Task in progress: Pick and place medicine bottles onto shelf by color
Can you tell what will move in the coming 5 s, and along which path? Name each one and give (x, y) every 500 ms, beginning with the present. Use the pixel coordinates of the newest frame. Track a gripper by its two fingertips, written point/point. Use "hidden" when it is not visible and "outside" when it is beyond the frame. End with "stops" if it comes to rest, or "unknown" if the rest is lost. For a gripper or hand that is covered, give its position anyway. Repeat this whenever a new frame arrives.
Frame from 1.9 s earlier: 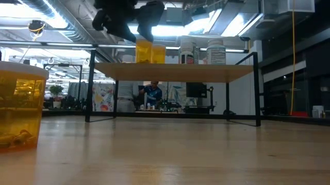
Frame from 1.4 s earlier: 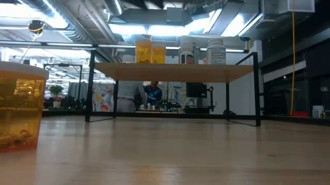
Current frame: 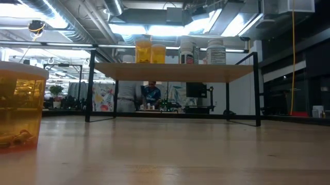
amber pill bottle with white cap: (19, 106) (19, 106) (19, 106) (19, 106) (19, 106) (19, 106) (19, 106) (20, 107) (22, 92) (65, 52) (148, 16)
robot's right gripper: outside outside outside outside/(21, 34) outside/(27, 40) outside/(30, 56) outside/(39, 82) outside/(42, 91) outside/(38, 92) (60, 41)/(84, 48) (138, 5)/(151, 10)

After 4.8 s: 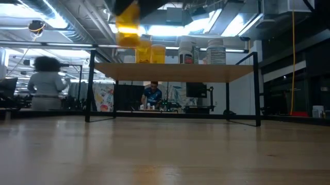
amber pill bottle with white cap: (128, 25) (178, 3) (193, 1) (175, 23) (157, 45) (155, 55) stops
robot's right gripper: (115, 20)/(131, 26) outside outside (164, 13)/(174, 16) (152, 43)/(161, 45) (146, 50)/(155, 54) (147, 55)/(156, 59) (145, 58)/(154, 61) (140, 54)/(151, 60) (137, 38)/(148, 45) outside

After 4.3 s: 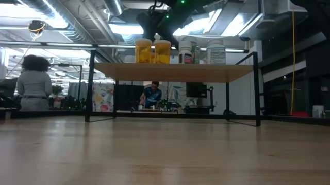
robot's left gripper: outside outside outside outside outside outside outside (60, 4)/(53, 0) (76, 17)/(73, 17) (78, 21)/(75, 21) (82, 18)/(81, 10)
robot's right gripper: (139, 51)/(150, 57) outside/(141, 9) outside outside outside outside (289, 10)/(266, 28) (289, 21)/(268, 38) (294, 19)/(269, 34) (294, 29)/(268, 43) (292, 30)/(267, 44)

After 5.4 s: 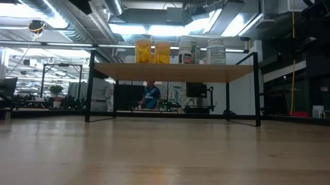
robot's left gripper: (91, 14)/(93, 1) (40, 8)/outside outside outside outside outside outside outside outside outside (143, 4)/(141, 0)

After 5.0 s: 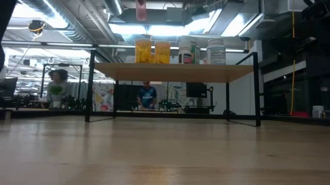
small pink bottle: (141, 8) (135, 15) (129, 21) (124, 35) (124, 54) (124, 57) stops
robot's left gripper: (143, 4)/(141, 0) (138, 15)/(137, 12) (128, 33)/(126, 30) (126, 30)/(125, 28) (125, 55)/(124, 54) (126, 56)/(124, 54) (127, 55)/(124, 53) (136, 43)/(134, 41) (96, 0)/outside outside outside

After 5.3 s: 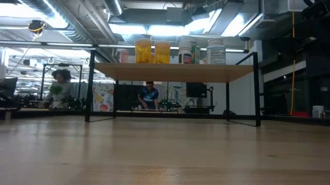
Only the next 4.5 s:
small pink bottle: hidden hidden hidden hidden hidden hidden hidden hidden (80, 25) (119, 35)
robot's left gripper: outside outside outside outside outside outside outside outside (105, 17)/(96, 13) (124, 36)/(121, 32)

